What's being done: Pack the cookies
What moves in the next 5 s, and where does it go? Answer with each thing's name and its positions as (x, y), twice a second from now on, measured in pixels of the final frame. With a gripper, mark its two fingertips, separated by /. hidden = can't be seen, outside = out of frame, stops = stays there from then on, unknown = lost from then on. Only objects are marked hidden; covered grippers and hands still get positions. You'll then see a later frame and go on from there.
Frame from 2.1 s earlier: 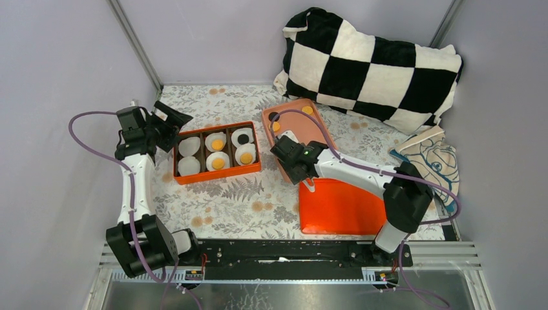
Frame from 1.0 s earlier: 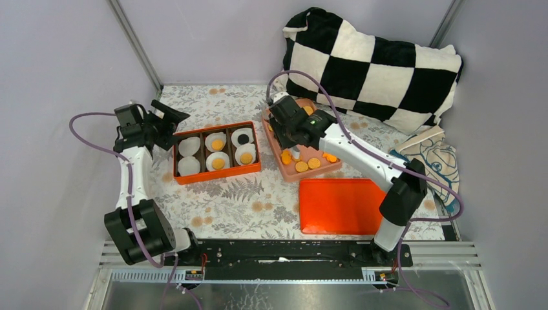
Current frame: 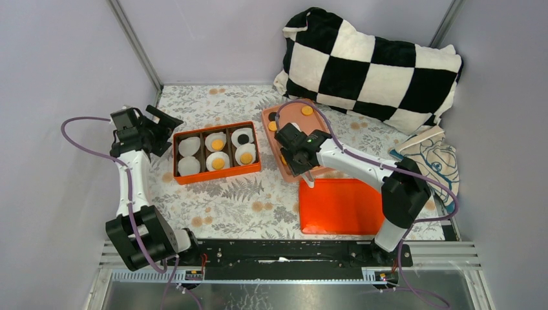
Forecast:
metal tongs with white handles: (296, 158) (291, 154) (286, 140) (249, 144) (216, 158) (211, 157) (214, 152) (217, 152) (232, 128) (267, 130) (300, 153)
round black cookie: hidden hidden hidden (199, 136) (193, 146) (189, 146) (192, 140) stops
robot's left gripper: (170, 142)/(181, 121) (172, 142)/(182, 121) (173, 149)/(183, 129) (162, 140)/(166, 118) (159, 137)/(163, 114) (160, 137)/(164, 114) (160, 136)/(165, 113) (160, 135)/(165, 113) (160, 135)/(165, 113) (161, 134)/(166, 112) (164, 134)/(170, 113)
robot's right gripper: (298, 171)/(308, 166) (294, 165)/(299, 162) (293, 153)/(299, 150) (246, 142)/(252, 138) (223, 164)/(228, 159) (216, 163)/(221, 158) (219, 160)/(224, 155) (223, 162)/(228, 157) (238, 154)/(239, 153) (286, 129)/(290, 127) (305, 161)/(311, 158)

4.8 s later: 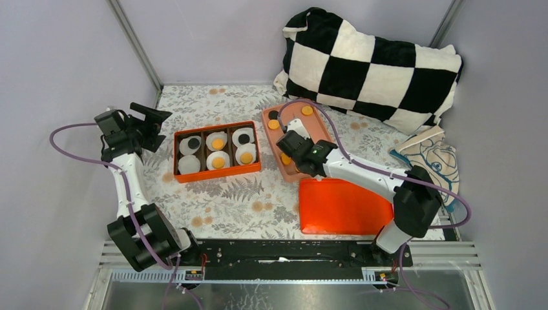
metal tongs with white handles: (301, 152) (300, 158) (301, 164) (302, 164) (298, 161) (294, 158) (290, 148) (287, 143) (288, 143) (282, 146) (237, 165)
round yellow cookie: (274, 124) (274, 124) (274, 124) (274, 124) (274, 124) (274, 124) hidden hidden hidden (255, 121) (211, 142)
robot's left gripper: (164, 134)/(169, 112) (165, 135)/(170, 114) (167, 137)/(173, 115) (172, 137)/(178, 116) (172, 137)/(178, 116) (175, 137)/(180, 116) (175, 138)/(180, 117) (176, 138)/(181, 117) (176, 138)/(181, 117) (175, 138)/(181, 117) (167, 130)/(171, 108)
robot's right gripper: (310, 157)/(313, 155) (298, 166)/(307, 161) (292, 169)/(310, 159) (301, 171)/(310, 167) (294, 163)/(304, 158) (288, 158)/(299, 152) (283, 147)/(292, 143) (280, 142)/(289, 137) (283, 142)/(291, 139) (282, 139)/(292, 135) (229, 166)/(237, 159)

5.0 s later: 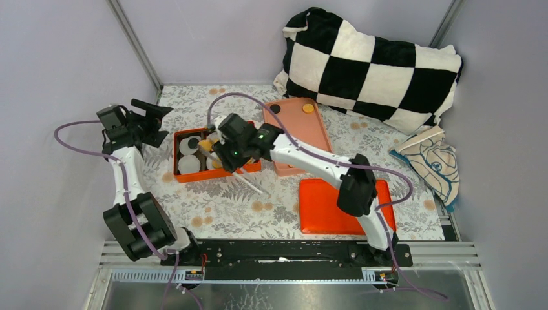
metal tongs with white handles: (232, 168) (222, 174) (211, 176) (215, 179) (229, 184) (287, 147) (325, 134) (336, 138) (343, 140) stops
round yellow cookie: (205, 146) (195, 154) (185, 154) (187, 160) stops
robot's left gripper: (166, 130)/(170, 108) (163, 129)/(168, 107) (162, 129)/(167, 108) (163, 129)/(167, 108) (163, 130)/(168, 108) (183, 123)/(193, 105) (204, 124)/(217, 110) (209, 129)/(223, 115) (221, 131)/(236, 119) (224, 133)/(240, 122) (222, 137)/(239, 126)
robot's right gripper: (227, 168)/(235, 161) (216, 178)/(223, 171) (207, 177)/(214, 170) (207, 182)/(217, 172) (219, 183)/(222, 181) (264, 146)/(268, 143) (325, 128)/(330, 128) (335, 134)/(348, 134) (329, 130)/(347, 130) (301, 201)/(315, 196) (301, 204)/(312, 201)

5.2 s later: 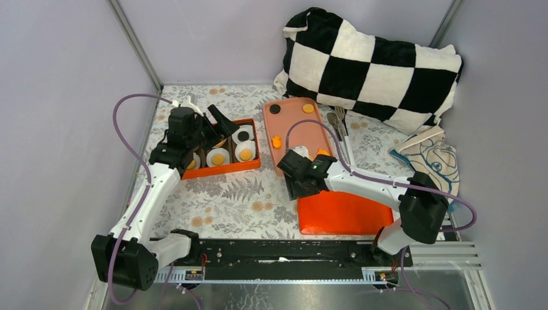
orange box lid: (345, 206) (345, 206) (332, 203) (308, 199) (307, 195) (309, 189) (312, 185) (313, 185) (321, 180) (328, 167) (312, 162)
robot's left gripper: (222, 137)/(238, 126) (222, 138)/(238, 127) (231, 143)/(247, 135) (259, 153)/(273, 147) (279, 171)/(291, 166) (287, 180)/(289, 179) (286, 187)/(297, 180) (294, 182)/(296, 179) (307, 164)/(308, 163) (297, 158)/(298, 156) (288, 151)/(290, 149)
robot's right gripper: (294, 196)/(306, 193) (297, 205)/(298, 204) (291, 207)/(291, 207) (277, 207)/(277, 207) (274, 206)/(274, 206) (274, 203)/(274, 203) (277, 198)/(277, 198) (280, 199)/(280, 199) (271, 186)/(282, 176) (289, 177)/(299, 166) (298, 174)/(299, 172)

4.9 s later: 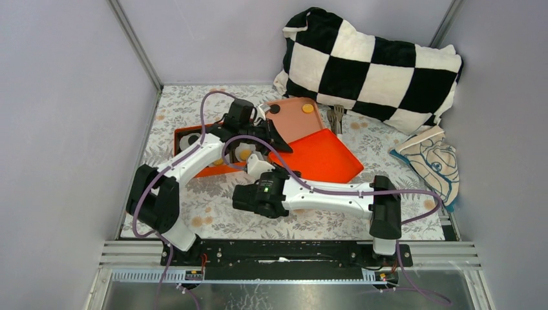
orange cookie box: (217, 149) (217, 149) (217, 149) (217, 149) (217, 149) (216, 149) (228, 148) (239, 148) stops
orange box lid: (314, 163) (296, 155) (282, 123) (279, 102) (282, 108) (284, 114) (286, 115) (266, 114) (242, 125) (232, 132) (233, 136)
pink tray: (299, 136) (299, 136) (299, 136) (299, 136) (299, 136) (299, 136) (300, 137) (315, 141) stops
metal tongs with white handles: (337, 138) (337, 138) (337, 138) (337, 138) (337, 138) (337, 138) (339, 138) (354, 137) stops
round black cookie: (193, 140) (193, 140) (193, 140) (193, 140) (193, 140) (193, 140) (205, 139) (215, 139) hidden hidden hidden
round yellow cookie: hidden (188, 163) (188, 163) (188, 163) (188, 163) (188, 163) (200, 161) (211, 161) (211, 161) (211, 161) hidden
robot's left gripper: (289, 151)/(291, 149) (249, 101)/(256, 91) (204, 92)/(204, 92) (181, 102)/(181, 102) (172, 125)/(172, 125) (158, 146)/(158, 146) (177, 148)/(177, 148) (183, 139)/(183, 139) (174, 118)/(174, 118) (186, 132)/(186, 132) (190, 137)/(190, 137)
robot's right gripper: (298, 174)/(300, 172) (289, 156)/(292, 155) (274, 133)/(277, 131) (291, 95)/(294, 95) (299, 98)/(301, 99) (299, 104)/(301, 104) (302, 104)/(304, 104) (293, 101)/(294, 102) (269, 110)/(269, 112) (252, 119)/(253, 120) (259, 120)/(260, 122)

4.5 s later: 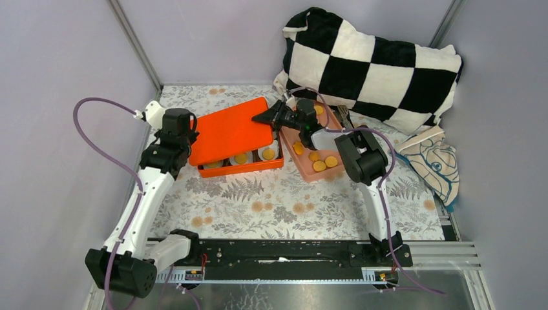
orange cookie box: (240, 148) (240, 149) (241, 149) (244, 150) (246, 152) (249, 154) stops
orange box lid: (231, 133) (234, 136) (236, 139) (239, 142) (243, 145) (246, 148) (250, 152) stops
robot's left gripper: (186, 132)/(186, 132) (191, 137)/(191, 137) (193, 139)/(193, 139) (198, 143)/(198, 143) (203, 146)/(203, 146) (220, 158)/(220, 158) (232, 160)/(232, 160) (236, 157)/(236, 157) (207, 158)/(207, 158) (204, 185)/(204, 185) (203, 180)/(203, 180)
robot's right gripper: (252, 119)/(253, 120) (260, 121)/(260, 123) (261, 131)/(262, 132) (262, 132)/(263, 133) (265, 135)/(266, 136) (270, 134)/(272, 135) (276, 128)/(289, 135) (307, 130)/(310, 131) (306, 131)/(306, 131) (291, 138)/(291, 138) (291, 141)/(291, 141)

